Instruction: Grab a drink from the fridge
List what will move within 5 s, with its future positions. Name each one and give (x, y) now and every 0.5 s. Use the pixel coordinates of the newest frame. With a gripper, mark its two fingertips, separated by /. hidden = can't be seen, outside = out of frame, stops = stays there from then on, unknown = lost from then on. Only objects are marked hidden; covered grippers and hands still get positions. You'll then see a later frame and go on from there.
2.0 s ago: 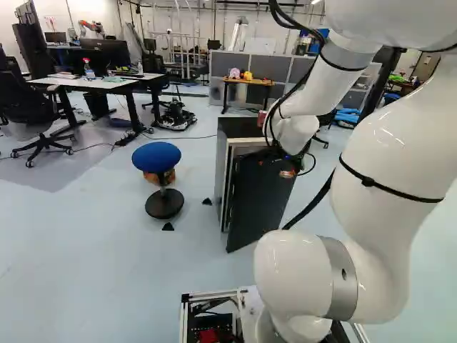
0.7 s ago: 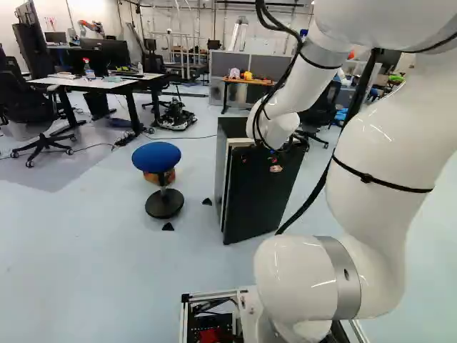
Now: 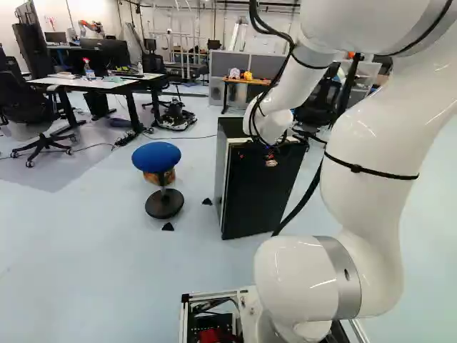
robot's right gripper: (241, 155)/(267, 156) (240, 153)/(265, 153) (240, 152)/(265, 153) (240, 151)/(265, 152) (240, 156)/(266, 157) (243, 150)/(270, 152) (248, 139)/(276, 141) (248, 129)/(275, 130) (249, 124)/(275, 125) (250, 120)/(274, 122) (252, 116)/(275, 118)

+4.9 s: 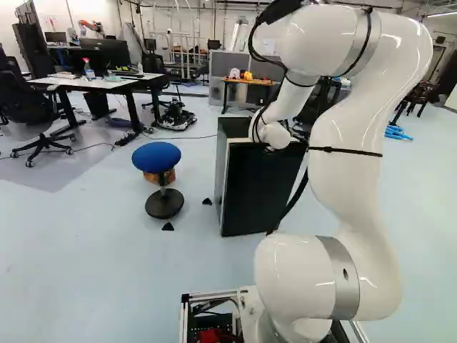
robot's right gripper: (251, 117)/(275, 119) (253, 114)/(275, 116) (254, 112)/(275, 114) (254, 114)/(275, 116) (253, 114)/(274, 117) (254, 114)/(270, 116) (258, 114)/(266, 115) (259, 108)/(267, 109) stops

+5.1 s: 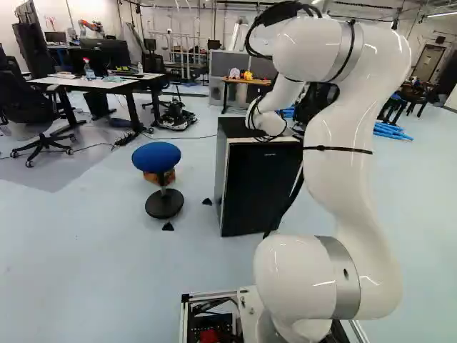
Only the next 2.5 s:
red drink can: hidden hidden hidden hidden (249, 147) (250, 157)
robot's right gripper: (256, 107)/(265, 107) (252, 110)/(262, 111) (248, 118)/(258, 118) (245, 130)/(256, 130) (243, 142)/(255, 142) (243, 151)/(254, 151)

